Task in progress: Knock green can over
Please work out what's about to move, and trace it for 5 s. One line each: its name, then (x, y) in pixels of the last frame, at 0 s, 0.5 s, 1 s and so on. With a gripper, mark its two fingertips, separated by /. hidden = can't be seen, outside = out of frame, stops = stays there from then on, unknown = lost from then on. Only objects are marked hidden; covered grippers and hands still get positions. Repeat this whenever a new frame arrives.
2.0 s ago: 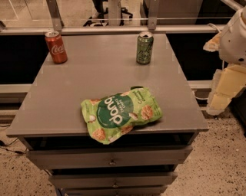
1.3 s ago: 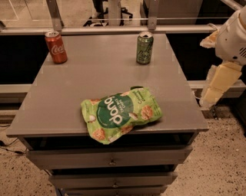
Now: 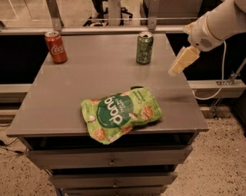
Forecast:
green soda can: (145, 48) (145, 48) (145, 48) (145, 48) (145, 48) (145, 48) (145, 47) (147, 42) (151, 41) (154, 44) (152, 49)
robot gripper: (171, 74)/(183, 29) (162, 69)/(177, 32) (153, 64)/(171, 34) (146, 60)/(164, 36) (140, 57)/(157, 36) (136, 54)/(150, 37) (138, 52)/(146, 40) (141, 47)/(149, 35) (145, 47)/(151, 33) (150, 52)/(151, 36) (150, 57)/(147, 41)

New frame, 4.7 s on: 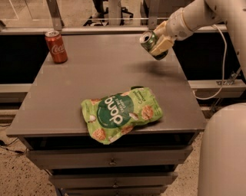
green soda can: (154, 46) (151, 51) (148, 57) (145, 62) (142, 66) (139, 66) (135, 65) (132, 63) (130, 62) stops
robot gripper: (151, 53)/(150, 38) (150, 60)/(145, 43) (150, 66)/(141, 49) (148, 71)/(137, 54) (146, 75)/(133, 58) (155, 78)/(124, 54) (160, 79)/(121, 52) (162, 78)/(121, 52) (163, 79)/(121, 53) (163, 79)/(121, 53) (163, 79)/(123, 51)

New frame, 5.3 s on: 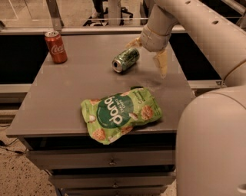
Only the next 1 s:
robot gripper: (163, 77)/(125, 47) (164, 75)/(129, 41) (164, 74)/(133, 37)

